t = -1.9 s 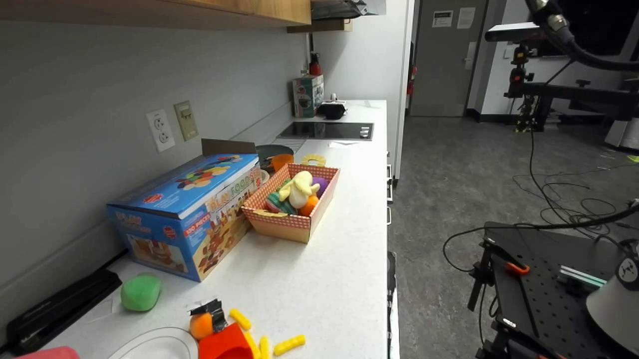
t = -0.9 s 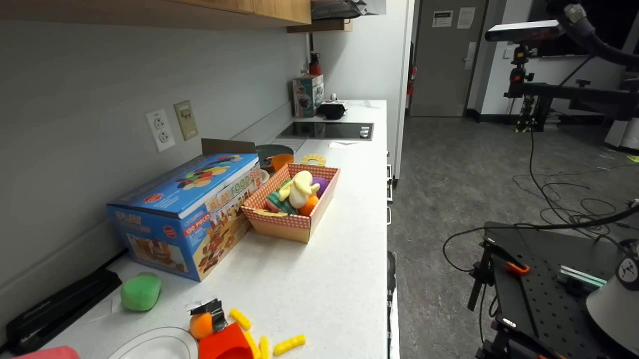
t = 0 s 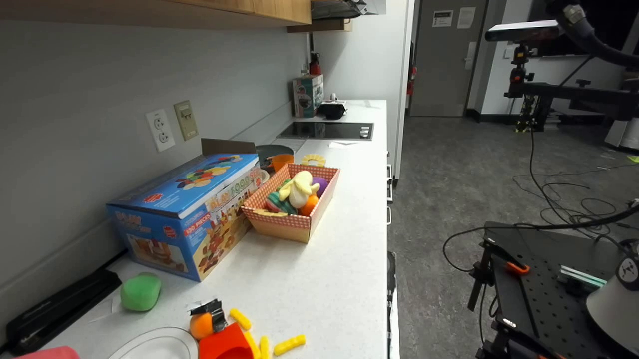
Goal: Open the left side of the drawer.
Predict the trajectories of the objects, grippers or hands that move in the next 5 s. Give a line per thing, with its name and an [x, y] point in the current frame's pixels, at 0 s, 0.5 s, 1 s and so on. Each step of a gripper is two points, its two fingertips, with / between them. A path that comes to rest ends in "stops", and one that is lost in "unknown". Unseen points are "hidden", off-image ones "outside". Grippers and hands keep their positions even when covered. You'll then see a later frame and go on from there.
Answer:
wooden cabinet door: [224, 5] [224, 5] [224, 5] [224, 5] [224, 5] [224, 5] [224, 5] [234, 5] [260, 4] hidden hidden

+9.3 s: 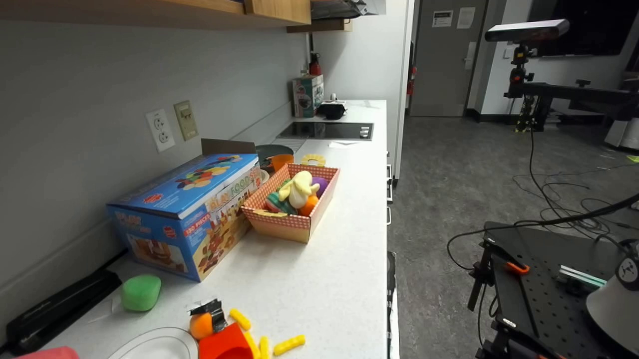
robot gripper: outside outside outside outside outside outside [387, 19]/[359, 0] [353, 47]/[326, 26] [365, 53]/[335, 26] [401, 47]/[365, 13] [436, 41]/[395, 0]

